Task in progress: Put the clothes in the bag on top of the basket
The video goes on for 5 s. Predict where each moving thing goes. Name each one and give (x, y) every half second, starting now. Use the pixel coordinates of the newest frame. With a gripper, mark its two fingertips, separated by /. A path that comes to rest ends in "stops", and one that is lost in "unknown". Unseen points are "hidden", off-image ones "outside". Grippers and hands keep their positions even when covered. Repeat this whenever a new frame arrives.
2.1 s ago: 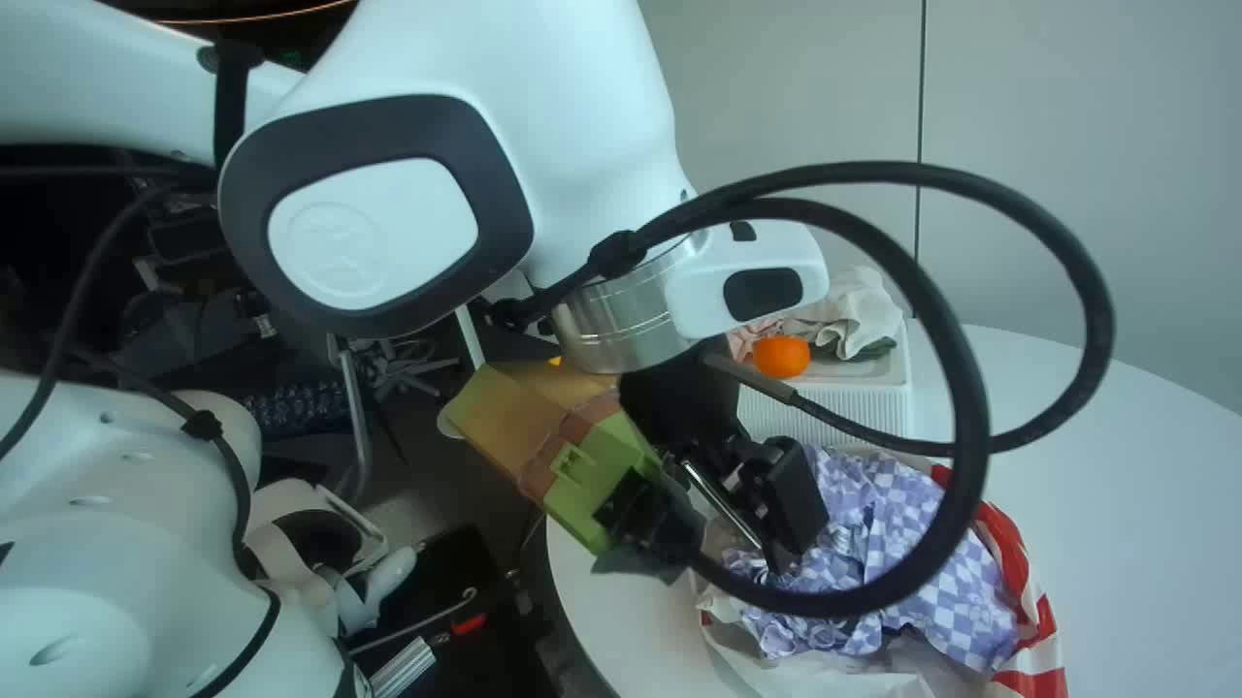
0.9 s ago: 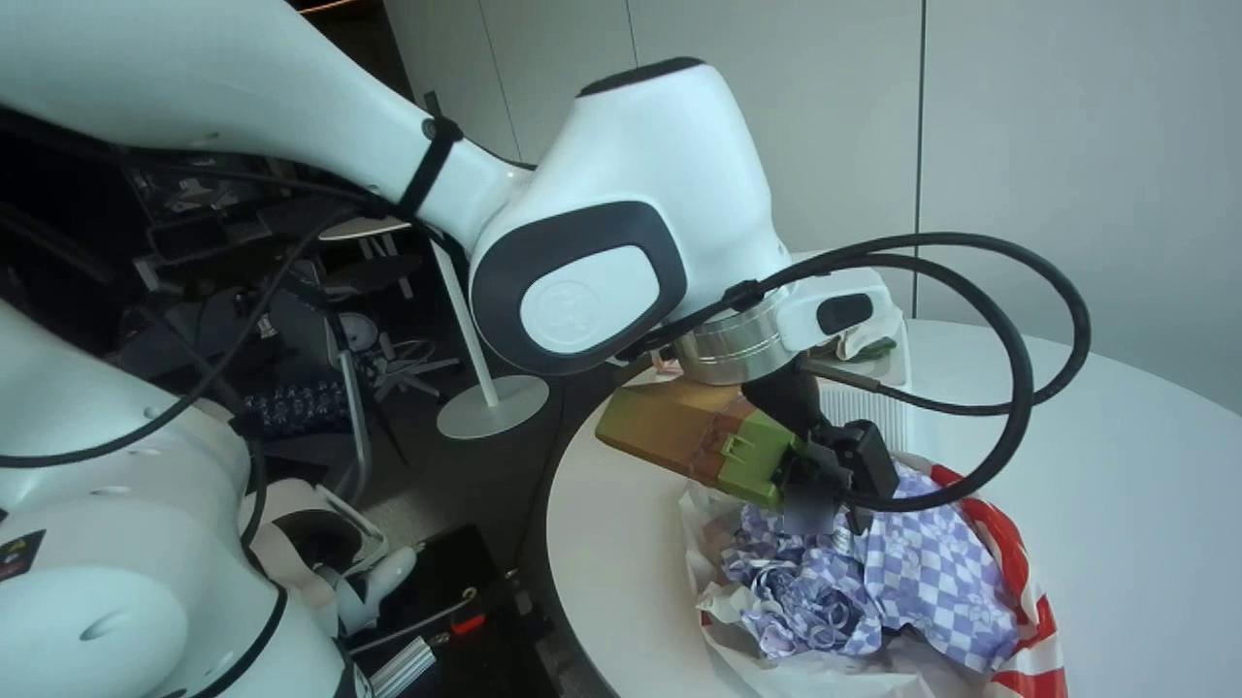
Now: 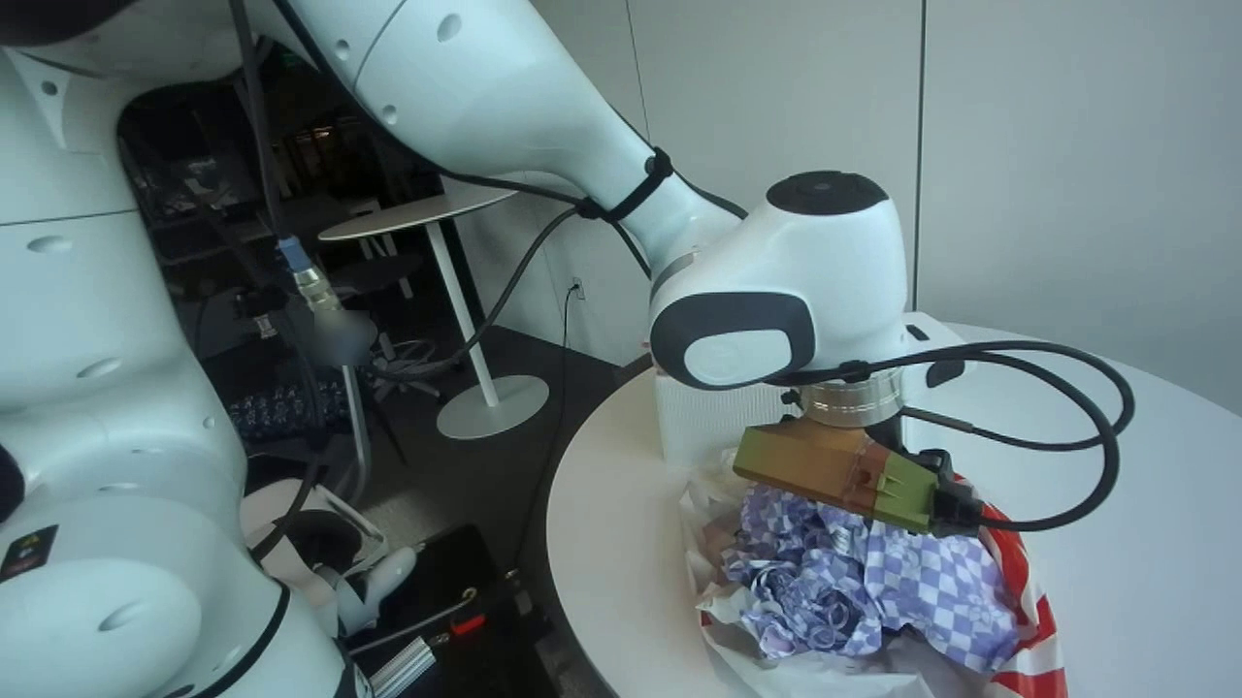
purple checkered garment: (873, 562) (873, 568) (870, 558) (857, 511) (837, 453) (767, 316) (774, 253) (798, 272) (797, 312) stops
gripper: (913, 527)/(820, 499) (905, 561)/(818, 529) (886, 565)/(839, 547) (861, 515)/(852, 512) (848, 370)/(839, 370) (766, 241)/(759, 244) (744, 159)/(740, 164) (792, 215)/(787, 220) (795, 253)/(777, 263) (786, 256)/(738, 275) (837, 324)/(770, 334)

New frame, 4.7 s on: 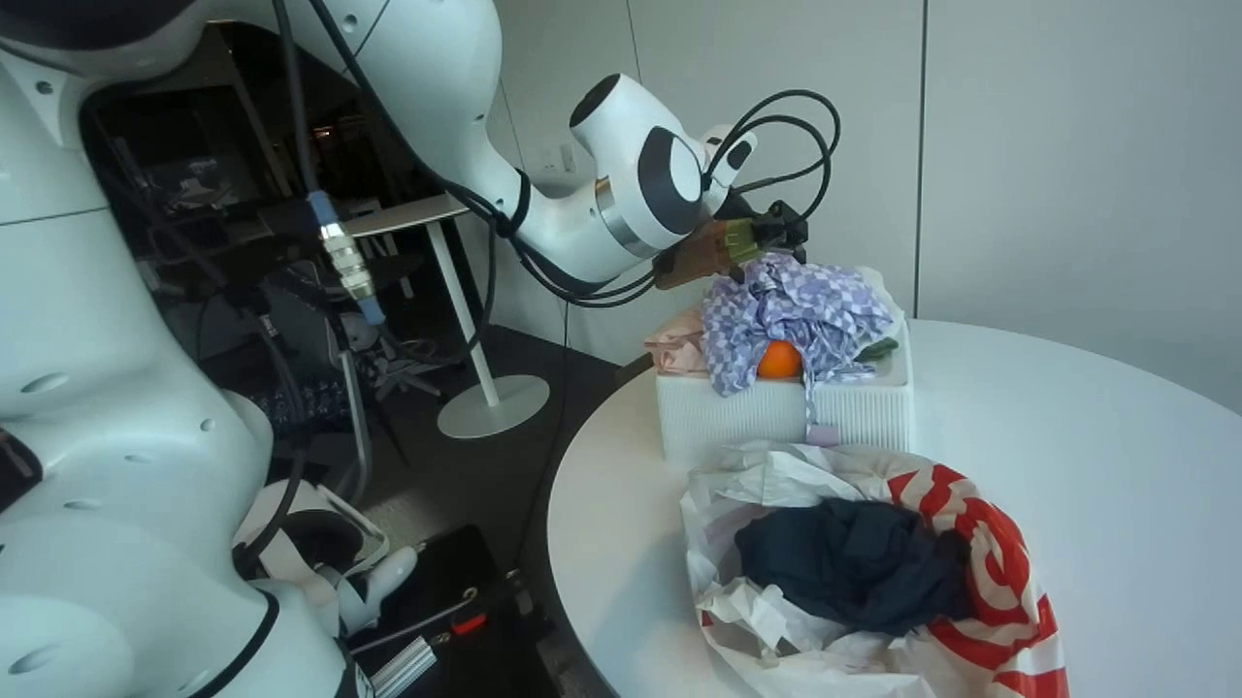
dark navy garment: (854, 562) (854, 562) (854, 562) (854, 562) (854, 562) (856, 565) (860, 566) (864, 558) (874, 521) (885, 423) (840, 257)
white and red plastic bag: (873, 586) (873, 586) (873, 586) (873, 586) (873, 586) (876, 587) (879, 588) (882, 584) (890, 574) (904, 561) (905, 560)
gripper: (800, 257)/(743, 278) (842, 395)/(769, 392) (905, 520)/(812, 496) (887, 553)/(798, 525) (875, 565)/(793, 541) (890, 582)/(810, 558) (881, 578)/(835, 565) (855, 564)/(843, 560) (863, 500)/(851, 497) (884, 386)/(870, 386) (810, 223)/(798, 228)

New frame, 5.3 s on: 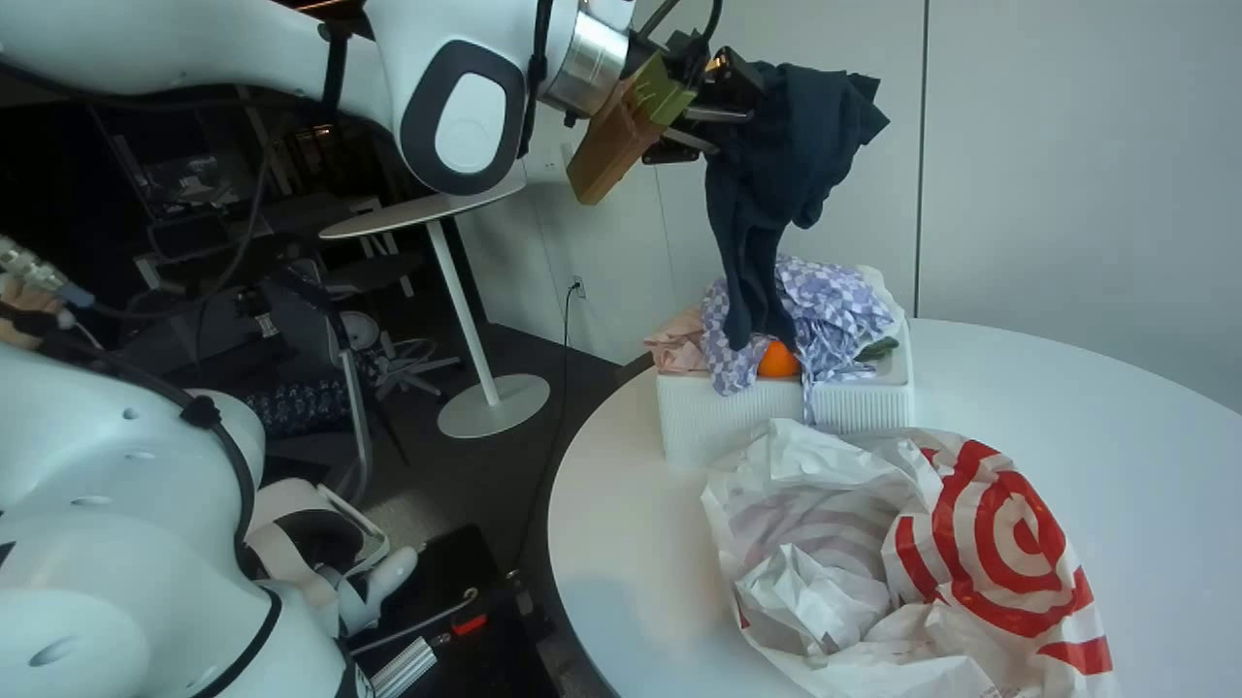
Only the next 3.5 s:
dark navy garment: (784, 167) (768, 161) (796, 196) (784, 233) (772, 269) (762, 301) (760, 314) (759, 324)
gripper: (753, 141)/(744, 149) (748, 124)/(742, 133) (783, 162)/(775, 170) (767, 218)/(758, 224) (761, 257)/(749, 261) (770, 257)/(723, 269) (785, 248)/(724, 261) (786, 276)/(725, 288)

